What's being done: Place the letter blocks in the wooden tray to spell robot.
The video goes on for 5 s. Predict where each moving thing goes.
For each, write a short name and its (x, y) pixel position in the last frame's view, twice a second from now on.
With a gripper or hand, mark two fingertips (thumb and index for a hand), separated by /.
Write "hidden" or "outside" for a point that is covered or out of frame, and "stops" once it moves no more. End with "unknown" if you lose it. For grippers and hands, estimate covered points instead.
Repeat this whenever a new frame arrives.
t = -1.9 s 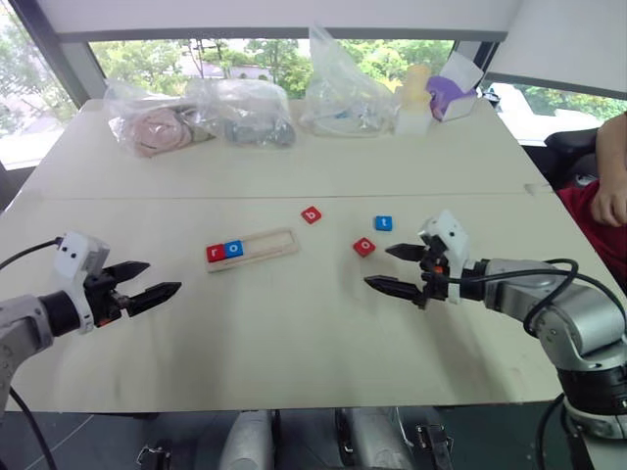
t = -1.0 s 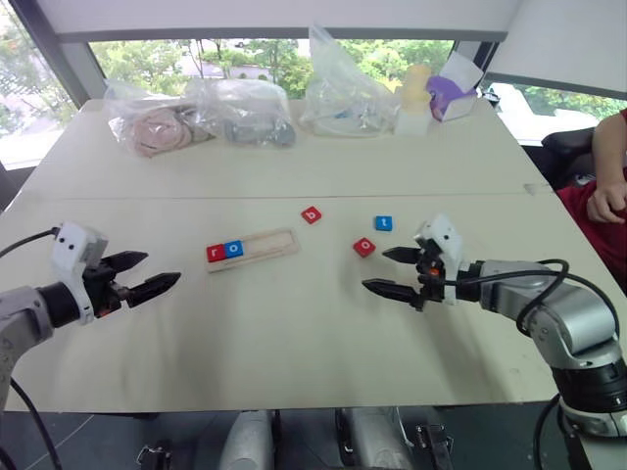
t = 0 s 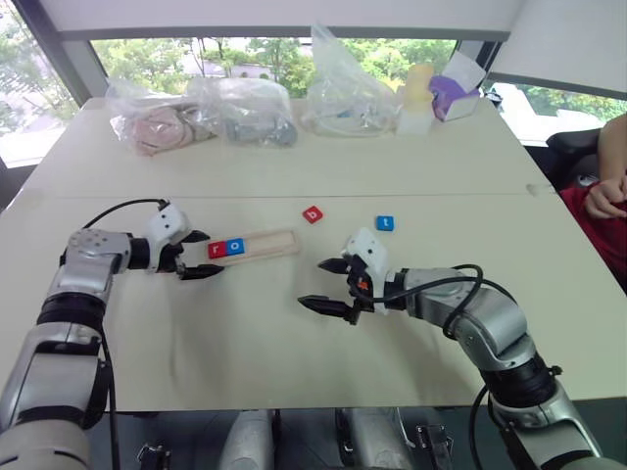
wooden tray: (252, 249) (267, 252) (294, 267) (296, 273) (298, 275) (293, 275) (292, 275) (296, 274) stops
red letter r block: (217, 250) (232, 252) (259, 263) (263, 267) (265, 269) (261, 269) (260, 269) (263, 268) stops
blue letter o block: (235, 247) (250, 250) (278, 263) (281, 268) (284, 269) (279, 270) (278, 270) (281, 269) stops
red letter b block: (312, 214) (320, 217) (320, 218) (311, 218) (312, 218) (307, 217) (307, 211) (415, 239) (400, 271) stops
red letter o block: hidden hidden (372, 251) (364, 249) (364, 249) (359, 248) (358, 248) (362, 249) stops
left gripper: (211, 237)/(225, 267) (232, 242)/(240, 269) (262, 254)/(263, 283) (265, 257)/(263, 294) (221, 249)/(223, 288) (199, 233)/(220, 262) (201, 226)/(227, 254) (281, 224)/(304, 260) (286, 245)/(302, 285) (272, 255)/(286, 298) (258, 265)/(269, 311)
right gripper: (317, 264)/(298, 299) (336, 255)/(314, 285) (379, 237)/(353, 259) (384, 234)/(354, 254) (335, 211)/(308, 232) (307, 205)/(290, 228) (305, 205)/(300, 215) (411, 230)/(403, 241) (396, 250)/(377, 267) (400, 252)/(387, 279) (405, 255)/(398, 290)
human hand: (624, 200)/(624, 215) (625, 211)/(625, 225) (624, 212)/(624, 226) (616, 202)/(620, 217) (623, 201)/(624, 209) outside outside outside outside outside outside

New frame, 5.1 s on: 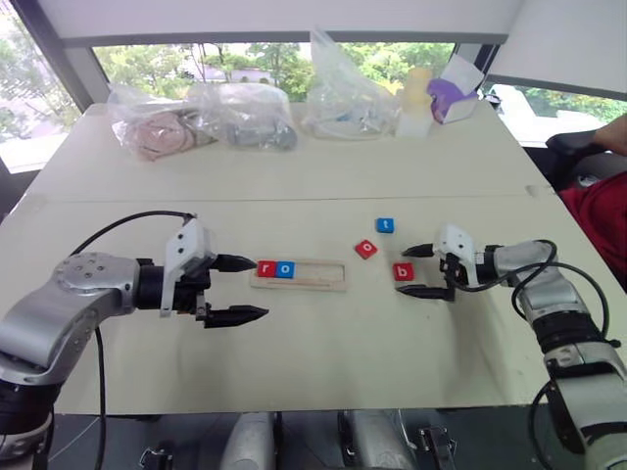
red letter b block: (404, 271) (363, 237) (312, 258) (297, 262) (298, 265) (299, 268) (300, 267) (303, 263) (301, 266) (299, 270) (298, 271)
left gripper: (258, 264)/(269, 310) (228, 260)/(243, 300) (213, 268)/(228, 305) (217, 269)/(233, 307) (217, 269)/(235, 307) (218, 269)/(236, 307) (221, 271)/(238, 308) (221, 270)/(238, 308) (222, 270)/(239, 308) (222, 270)/(240, 307) (225, 267)/(243, 303)
right gripper: (401, 254)/(395, 288) (368, 230)/(359, 246) (313, 248)/(308, 266) (299, 252)/(292, 272) (298, 252)/(291, 279) (298, 252)/(289, 286) (299, 256)/(291, 279) (301, 253)/(295, 272) (298, 254)/(292, 277) (300, 246)/(291, 284) (310, 239)/(297, 280)

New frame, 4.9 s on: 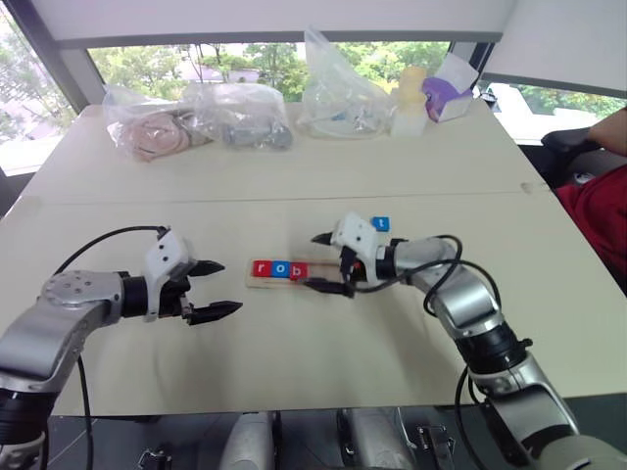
red letter o block: hidden hidden hidden (361, 248) (362, 248) (375, 253) (389, 262) (397, 264) (395, 264) (393, 264) (341, 264)
left gripper: (225, 267)/(243, 304) (225, 264)/(243, 301) (225, 263)/(244, 299) (255, 250)/(272, 289) (265, 246)/(281, 286) (267, 252)/(283, 292) (278, 256)/(291, 297) (281, 260)/(291, 301) (274, 268)/(283, 313) (265, 269)/(275, 312) (242, 271)/(252, 311)
right gripper: (311, 240)/(299, 281) (308, 238)/(292, 277) (308, 228)/(297, 270) (357, 231)/(332, 256) (376, 239)/(350, 253) (382, 247)/(365, 258) (388, 252)/(372, 265) (420, 238)/(399, 253) (403, 242)/(391, 274) (394, 252)/(386, 273) (338, 254)/(332, 274)

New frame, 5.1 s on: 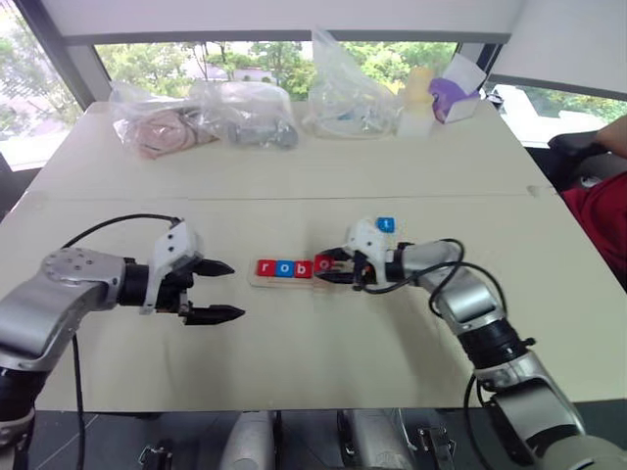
blue letter t block: (385, 225) (383, 224) (383, 224) (382, 224) (384, 224) (386, 230) (391, 252) (390, 283) (391, 285) (388, 282) (377, 271)
left gripper: (235, 271)/(246, 311) (238, 272)/(250, 313) (238, 272)/(251, 312) (248, 255)/(263, 295) (272, 224)/(290, 262) (288, 224)/(305, 263) (293, 247)/(307, 289) (293, 254)/(305, 299) (265, 268)/(272, 316) (263, 282)/(269, 332) (254, 280)/(263, 327)
right gripper: (320, 254)/(315, 274) (316, 259)/(310, 278) (312, 253)/(305, 286) (348, 233)/(332, 261) (392, 210)/(367, 222) (384, 216)/(372, 230) (389, 235)/(375, 249) (390, 251)/(366, 272) (397, 243)/(385, 282) (390, 264)/(393, 303) (380, 259)/(380, 283)

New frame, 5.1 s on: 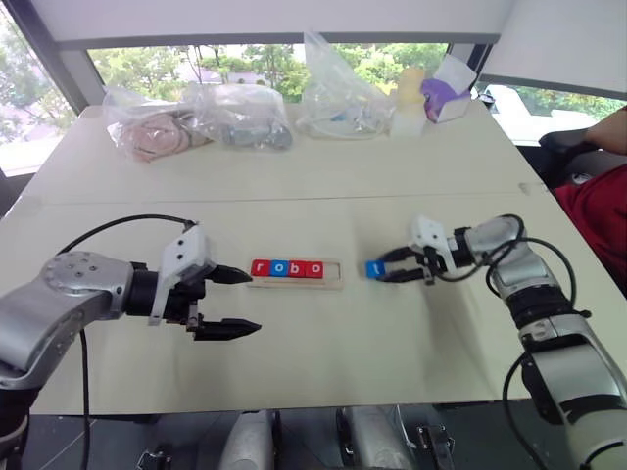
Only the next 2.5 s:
blue letter t block: (375, 269) (346, 256) (336, 270) stops
left gripper: (253, 279)/(262, 326) (251, 273)/(260, 319) (250, 270)/(262, 315) (250, 266)/(263, 310) (250, 262)/(264, 306) (249, 262)/(263, 305)
right gripper: (378, 258)/(377, 279) (348, 246)/(345, 267) (339, 259)/(337, 281) (338, 261)/(334, 282) (332, 257)/(328, 283) (329, 251)/(324, 286)

